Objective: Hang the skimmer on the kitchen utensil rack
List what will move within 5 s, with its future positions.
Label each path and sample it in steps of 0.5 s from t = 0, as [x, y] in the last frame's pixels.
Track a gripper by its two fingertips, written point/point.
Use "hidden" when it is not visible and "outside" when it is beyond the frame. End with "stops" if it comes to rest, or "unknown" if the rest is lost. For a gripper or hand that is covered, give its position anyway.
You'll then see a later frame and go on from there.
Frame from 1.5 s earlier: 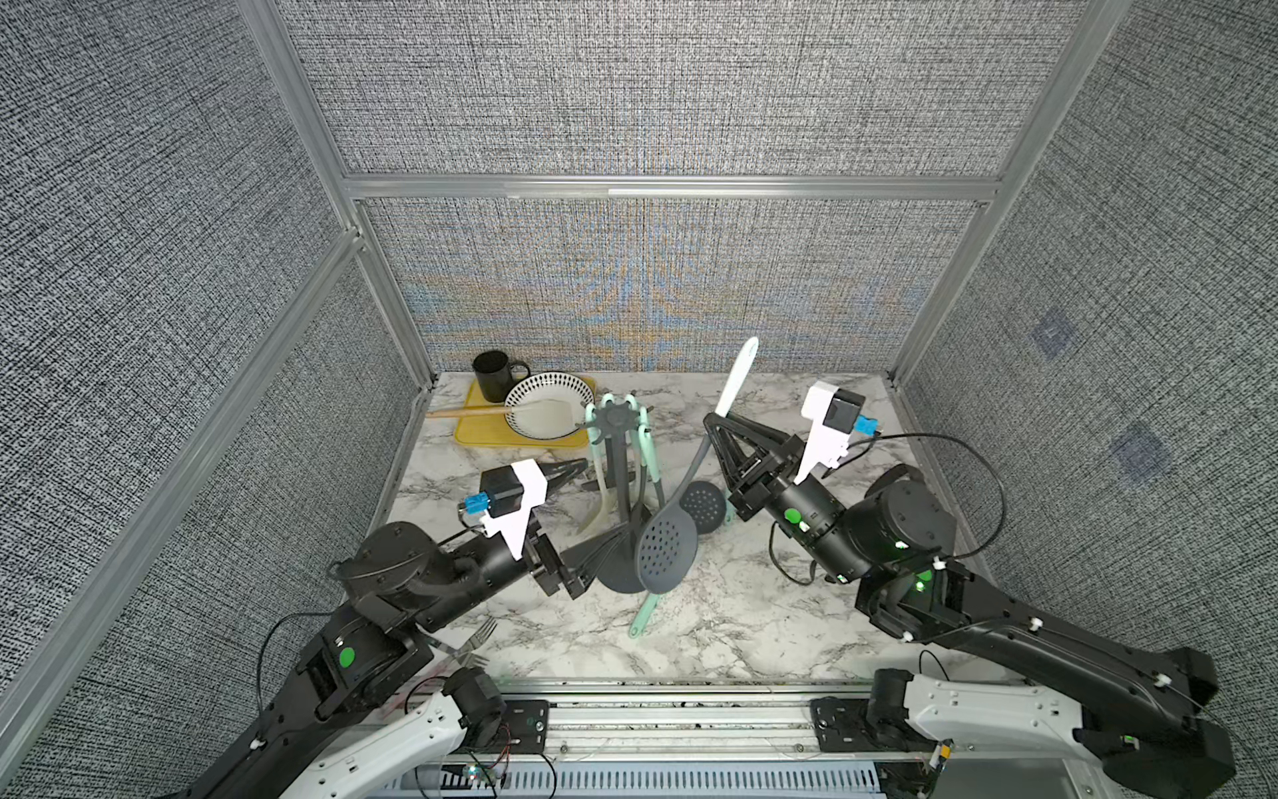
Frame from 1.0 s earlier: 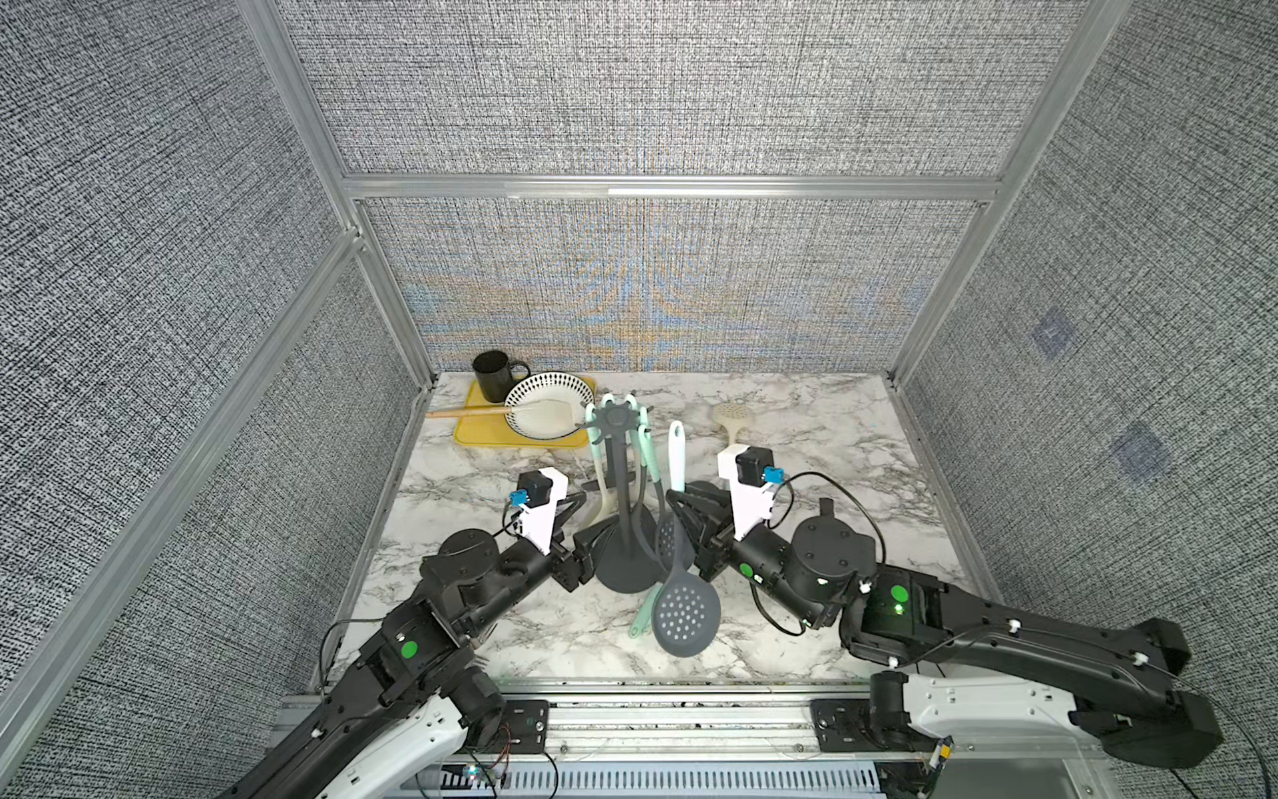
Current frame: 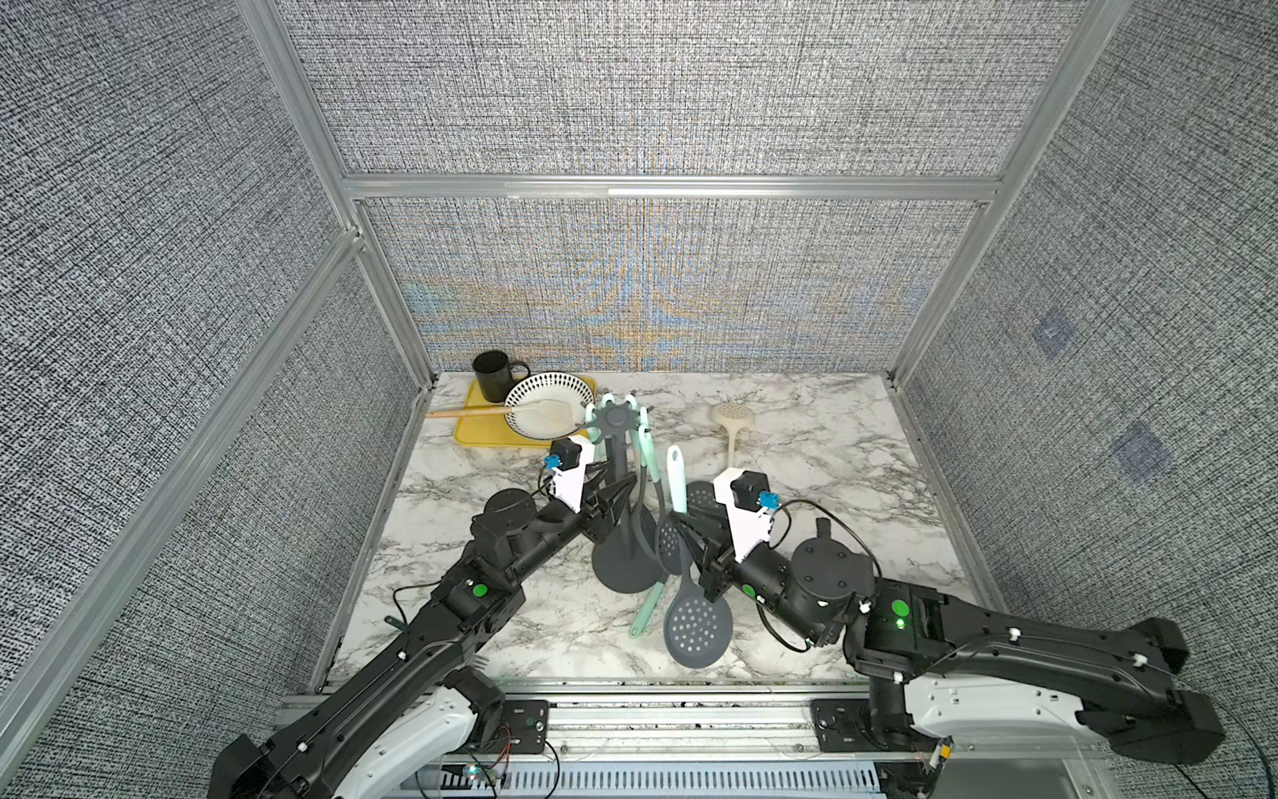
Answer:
large grey skimmer with mint handle: [691, 577] [707, 573] [723, 568] [737, 566] [745, 567] [747, 565] [753, 549] [744, 520] [710, 498] [697, 493] [677, 486]
grey utensil rack: [625, 499] [621, 486] [617, 473] [624, 459] [637, 449] [628, 454] stops
robot's left gripper: [613, 464]/[635, 478] [626, 458]/[636, 464] [618, 443]/[628, 448] [621, 410]/[632, 412] [629, 410]/[641, 410] [595, 406]/[652, 402] [601, 427]/[660, 436] [604, 456]/[658, 487] [572, 484]/[619, 512] [588, 489]/[630, 520] [592, 493]/[634, 523]
robot's right gripper: [672, 514]/[679, 508] [693, 505]/[700, 500] [708, 500]/[716, 496] [728, 496]/[736, 492] [736, 499]/[744, 496] [736, 499]/[744, 495] [742, 485]/[750, 481] [723, 456]/[729, 451] [675, 441]/[680, 436] [664, 441]/[669, 436] [653, 439]/[658, 434]

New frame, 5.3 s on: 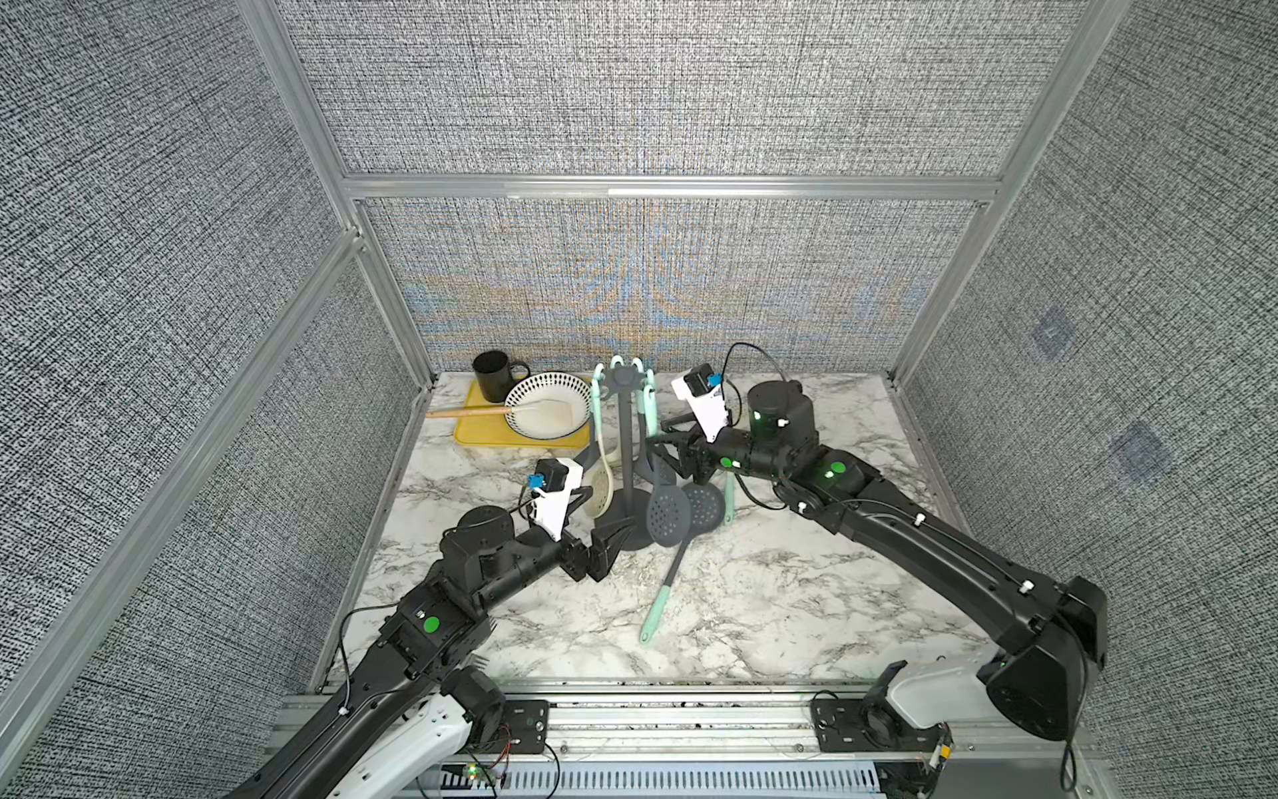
cream skimmer with mint handle: [731, 451] [731, 451] [731, 451] [729, 453] [764, 456] [814, 421] [833, 395] [827, 394] [755, 460] [717, 518] [708, 552]
robot's left gripper: [593, 491]/[634, 521] [618, 504]/[657, 543] [639, 527]/[676, 567] [639, 523]/[677, 562] [638, 515]/[676, 551] [677, 484]/[715, 522] [742, 481]/[765, 518] [746, 519]/[747, 521] [670, 531]/[675, 538] [636, 539]/[638, 548] [628, 555]/[627, 565]
robot's right gripper: [646, 442]/[661, 426] [718, 467]/[746, 459] [726, 459]/[753, 461] [722, 456]/[739, 456] [760, 454]/[763, 455] [780, 437]/[781, 437] [800, 409]/[800, 409] [790, 418]/[790, 417] [813, 467]/[835, 453] [790, 498]/[816, 474] [722, 570]/[723, 535]

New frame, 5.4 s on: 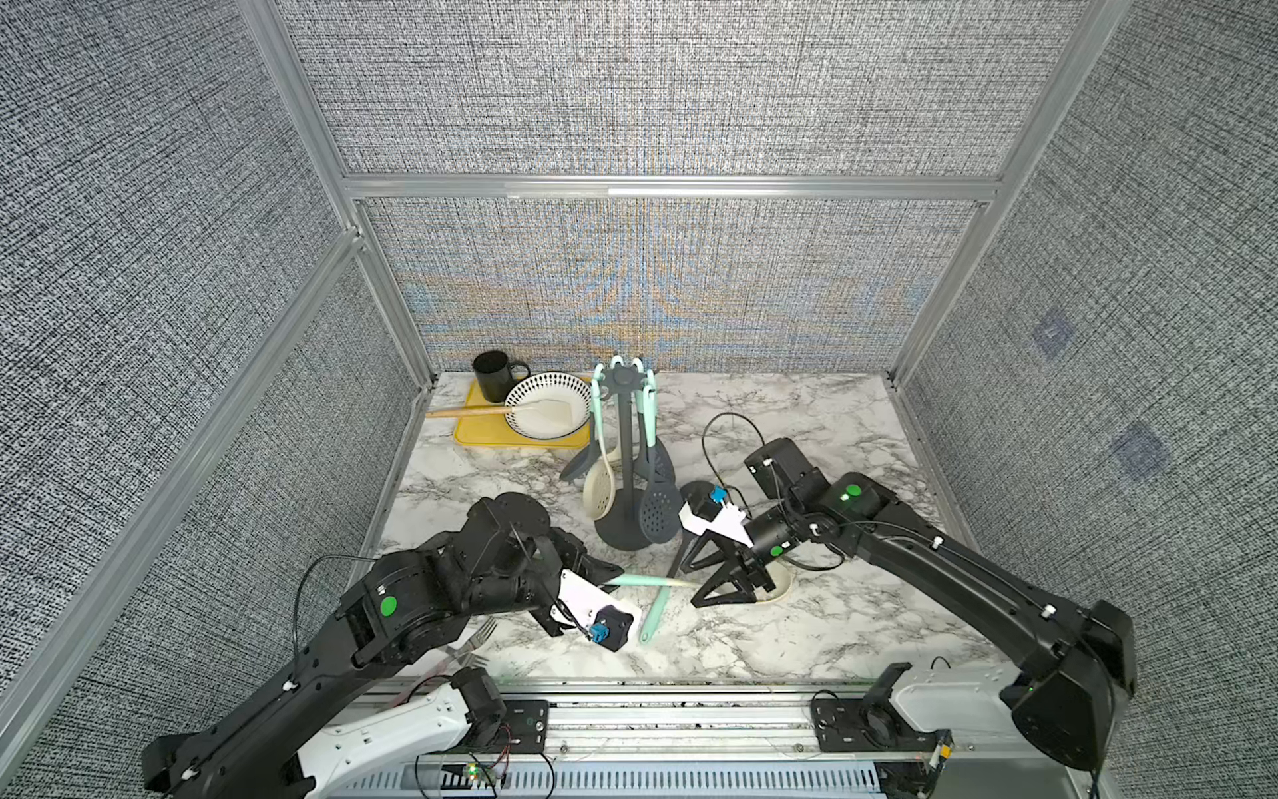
cream skimmer with mint handle: [713, 583] [714, 593] [717, 594] [711, 572] [682, 548] [662, 528] [658, 519] [659, 518] stops
robot's left gripper: [621, 572]/[619, 581] [618, 577]/[615, 586] [620, 527]/[615, 598] [576, 508]/[615, 565] [544, 516]/[598, 523] [560, 516]/[607, 520] stops
robot's right gripper: [693, 604]/[683, 572] [679, 610]/[674, 600] [686, 587]/[686, 581] [693, 542]/[697, 538] [667, 522]/[674, 519] [650, 494]/[657, 491] stops

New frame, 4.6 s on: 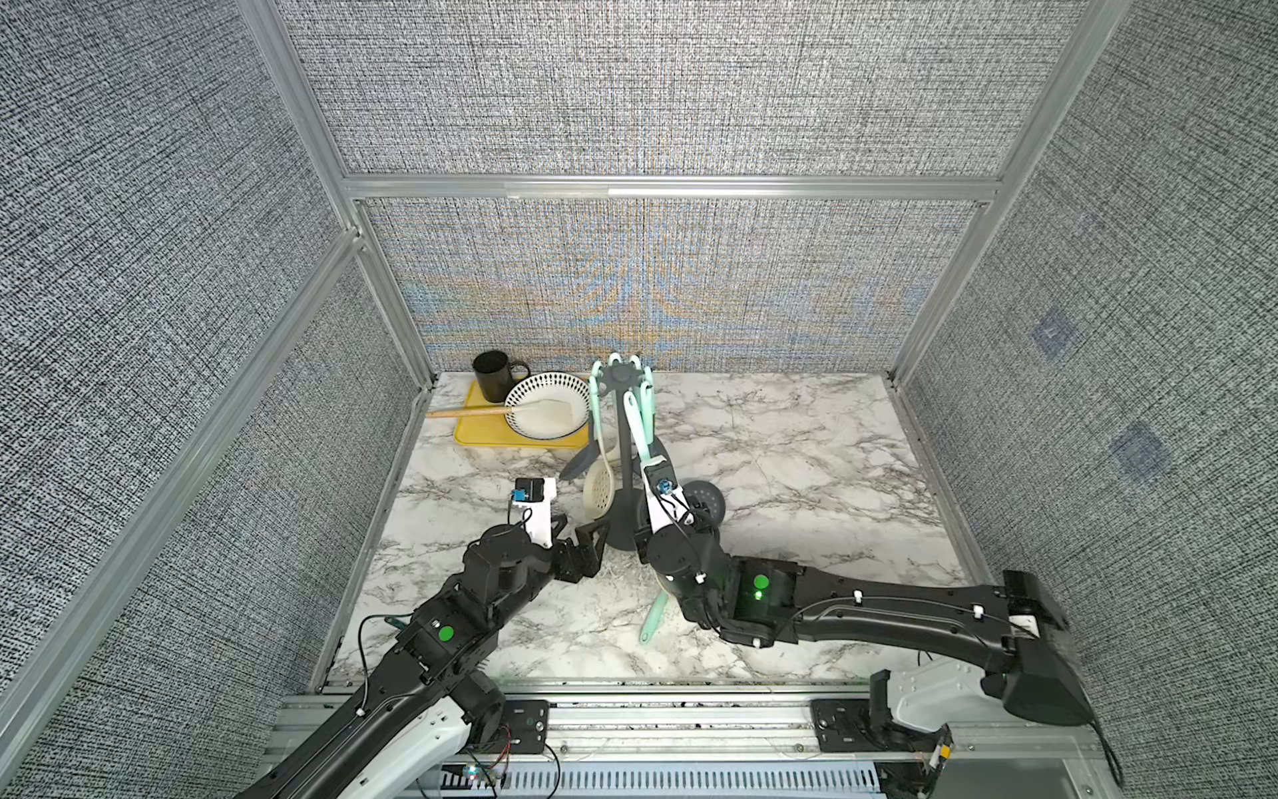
cream skimmer with mint handle: [657, 509] [659, 507] [705, 515] [679, 531] [663, 519] [664, 520] [661, 520] [651, 523] [645, 529] [632, 524] [658, 513]
robot's left gripper: [567, 517]/[608, 523] [567, 517]/[609, 523] [559, 502]/[600, 513] [613, 458]/[647, 486] [621, 447]/[644, 461] [628, 449]/[633, 451] [623, 446]/[646, 459] [627, 443]/[639, 448] [634, 454]/[642, 462] [686, 482]/[687, 494] [709, 471]/[708, 482]
robot's right gripper: [648, 485]/[655, 483] [654, 485]/[660, 484] [688, 491]/[694, 488] [655, 514]/[659, 510] [637, 508]/[641, 505] [641, 508]/[645, 504] [640, 510]/[644, 506] [627, 516]/[631, 512] [649, 523]/[676, 487] [681, 539]/[675, 488] [667, 533]/[654, 490]

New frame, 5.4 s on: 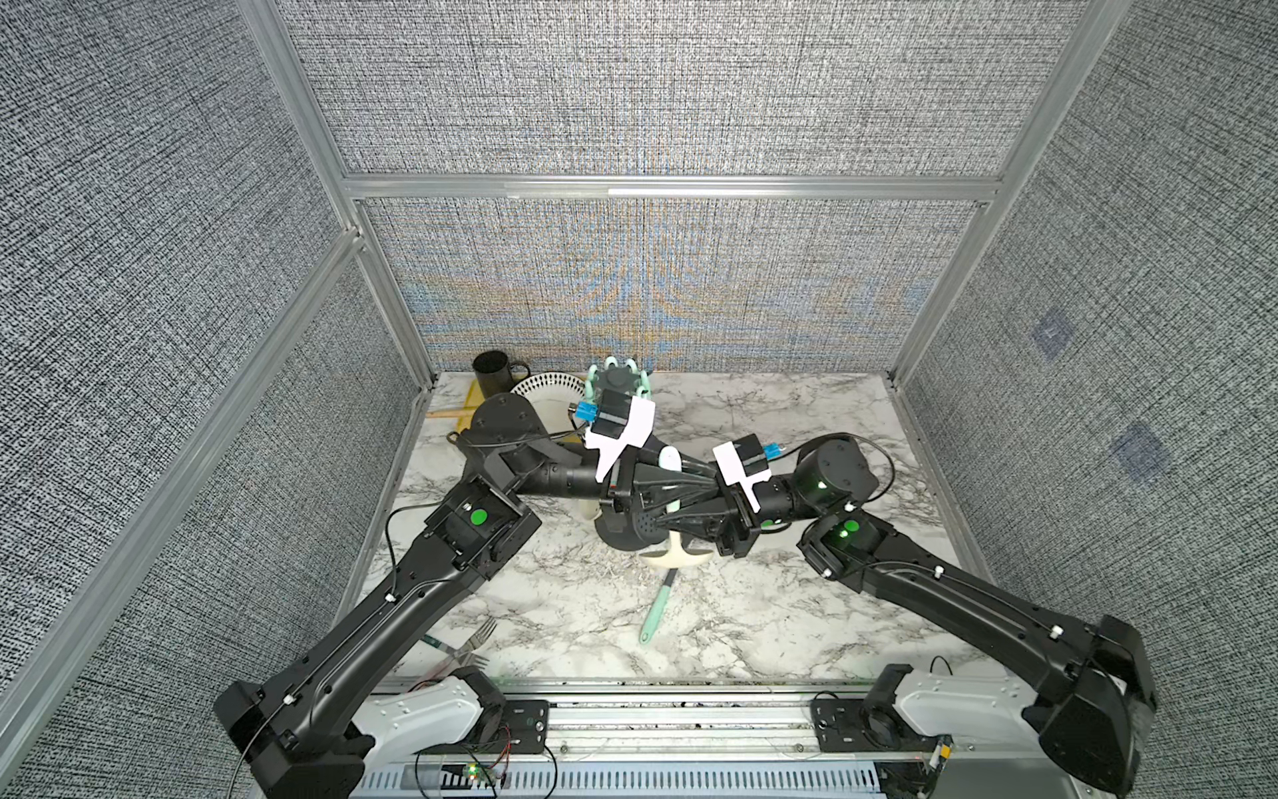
cream skimmer with mint handle: [675, 525] [681, 489] [681, 475] [676, 489] [674, 518] [680, 537] [690, 545] [668, 532] [644, 524] [636, 516] [630, 506]
robot's left gripper: [712, 470]/[711, 482] [671, 402]/[707, 454] [657, 389]/[687, 410] [668, 395]/[680, 403] [678, 427]/[687, 440] [701, 451]/[707, 466] [698, 453]/[704, 470] [570, 473]/[624, 502] [515, 502]/[567, 497] [531, 501]/[580, 500] [528, 500]/[577, 500]
robot's right gripper: [655, 521]/[653, 515] [654, 463]/[657, 459] [656, 455]/[660, 451] [648, 460]/[653, 456] [681, 491]/[696, 445] [680, 518]/[669, 478] [671, 508]/[669, 501] [644, 476]/[649, 469] [625, 459]/[634, 456] [619, 454]/[628, 451] [617, 450]/[628, 446]

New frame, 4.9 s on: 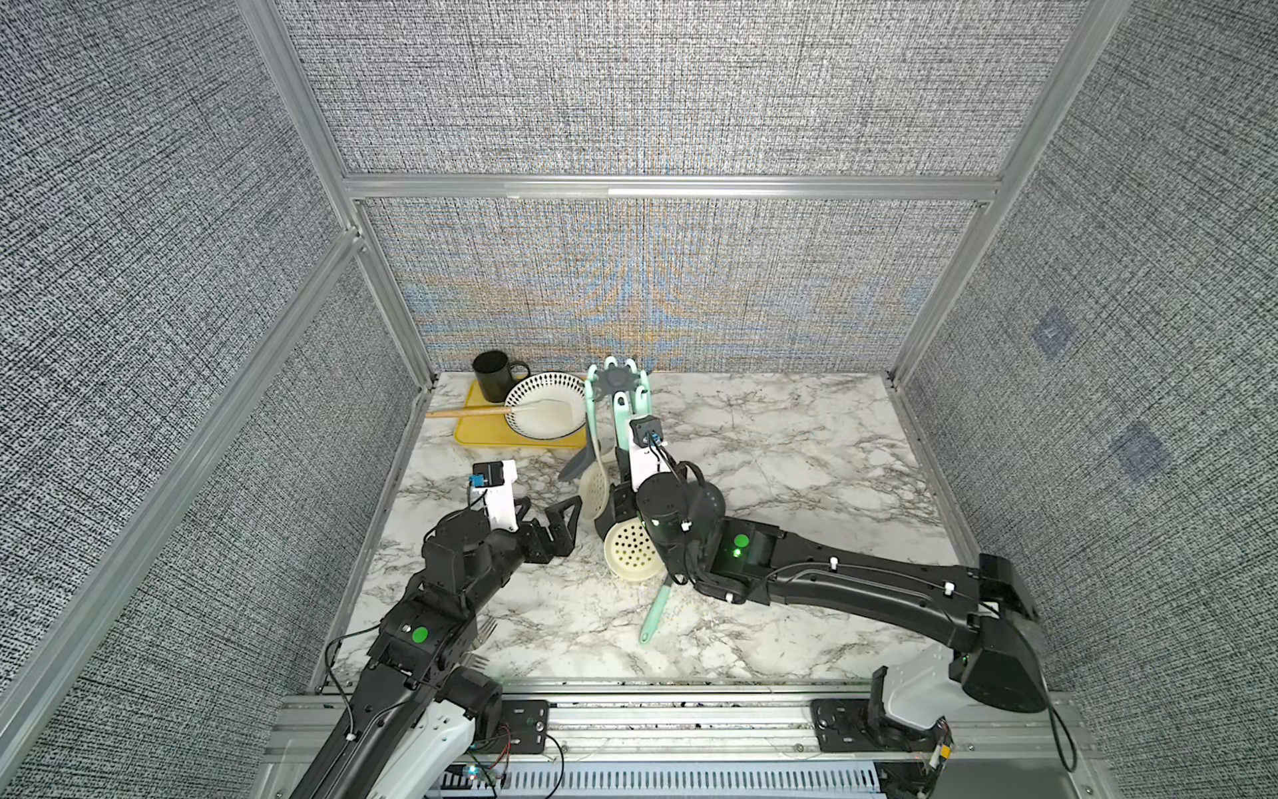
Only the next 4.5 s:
grey skimmer with mint handle: [683, 547] [683, 547] [683, 547] [683, 547] [683, 547] [689, 537] [741, 531] [851, 409] [892, 348] [904, 329]
robot's left gripper: [530, 500]/[579, 500] [524, 499]/[575, 501] [590, 543]/[637, 573] [596, 543]/[641, 572] [599, 540]/[643, 567] [599, 540]/[642, 565] [589, 522]/[635, 548] [632, 430]/[690, 453] [713, 324]/[760, 292] [765, 301]/[793, 265]
robot's right gripper: [619, 450]/[628, 447] [614, 472]/[654, 456] [732, 504]/[765, 510] [707, 491]/[735, 491] [699, 481]/[716, 475] [703, 497]/[706, 496] [780, 487]/[783, 486] [923, 416]/[927, 418] [974, 365]/[977, 367] [995, 346]/[999, 347]

